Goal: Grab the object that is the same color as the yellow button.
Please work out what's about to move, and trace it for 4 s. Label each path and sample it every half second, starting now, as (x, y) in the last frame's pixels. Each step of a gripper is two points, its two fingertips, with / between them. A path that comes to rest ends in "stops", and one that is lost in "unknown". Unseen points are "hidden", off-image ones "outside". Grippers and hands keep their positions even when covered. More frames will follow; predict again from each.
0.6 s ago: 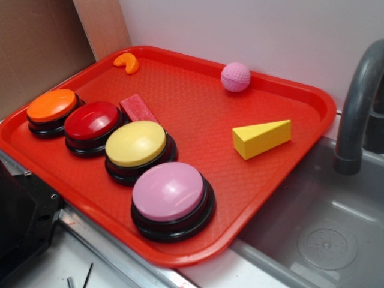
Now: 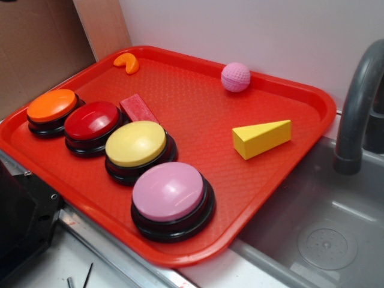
yellow wedge block: (260, 137) (260, 137) (260, 137) (260, 137) (260, 137) (260, 137) (252, 131) (231, 108) (200, 67)
robot's right gripper: outside (71, 13)/(98, 29) (162, 59)/(191, 81) (221, 99)/(251, 129) (237, 120)/(266, 150) (240, 132)/(267, 162) (246, 138)/(264, 156) (225, 116)/(245, 132) (161, 45)/(188, 49)

